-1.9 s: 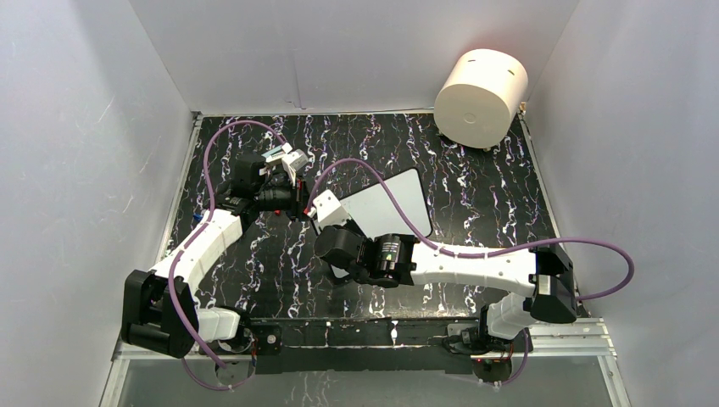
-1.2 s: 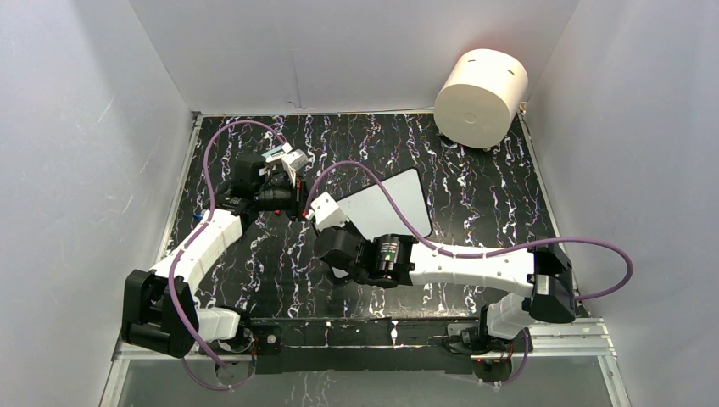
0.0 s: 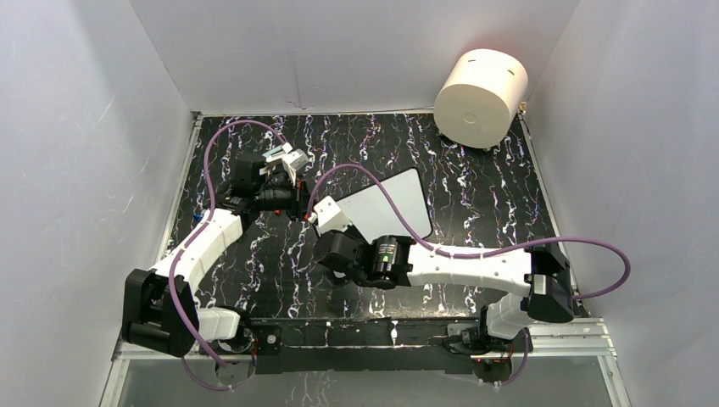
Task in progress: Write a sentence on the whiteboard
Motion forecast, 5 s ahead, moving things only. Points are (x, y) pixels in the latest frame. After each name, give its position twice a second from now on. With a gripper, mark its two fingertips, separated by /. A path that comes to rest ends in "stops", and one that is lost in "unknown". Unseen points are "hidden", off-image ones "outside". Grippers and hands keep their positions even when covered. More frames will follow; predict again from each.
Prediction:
red marker: (319, 224) (323, 223) (328, 221) (331, 220) (331, 221) (331, 221) (332, 220) (330, 219) (329, 221) (332, 223) (336, 223)

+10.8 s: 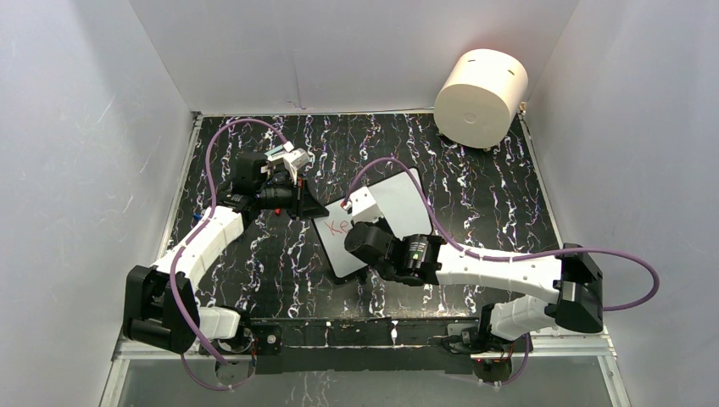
red marker: (352, 214) (353, 218) (354, 216) (355, 212) (356, 208) (360, 207) (362, 208) (359, 209) (362, 208) (371, 206) (380, 205)
robot's right gripper: (369, 229)/(372, 228) (373, 239)/(376, 237) (373, 233)/(376, 231) (370, 224)/(373, 222) (370, 224)/(373, 222) (377, 224)/(380, 222) (376, 228)/(379, 227) (373, 230)/(376, 229) (372, 228)/(375, 227) (392, 222)/(395, 220) (394, 220)/(397, 219)

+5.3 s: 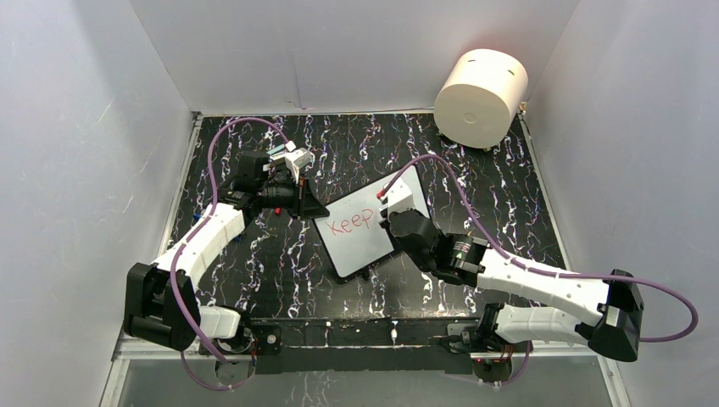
red marker: (386, 205) (362, 230) (370, 219) (351, 238) (344, 239) (341, 242) stops
robot's right gripper: (389, 221)/(392, 219) (372, 243)/(374, 241) (376, 233)/(379, 231) (359, 251)/(361, 249) (353, 252)/(356, 250) (351, 251)/(354, 249) (352, 255)/(355, 253) (356, 264)/(358, 262) (355, 252)/(357, 249) stops

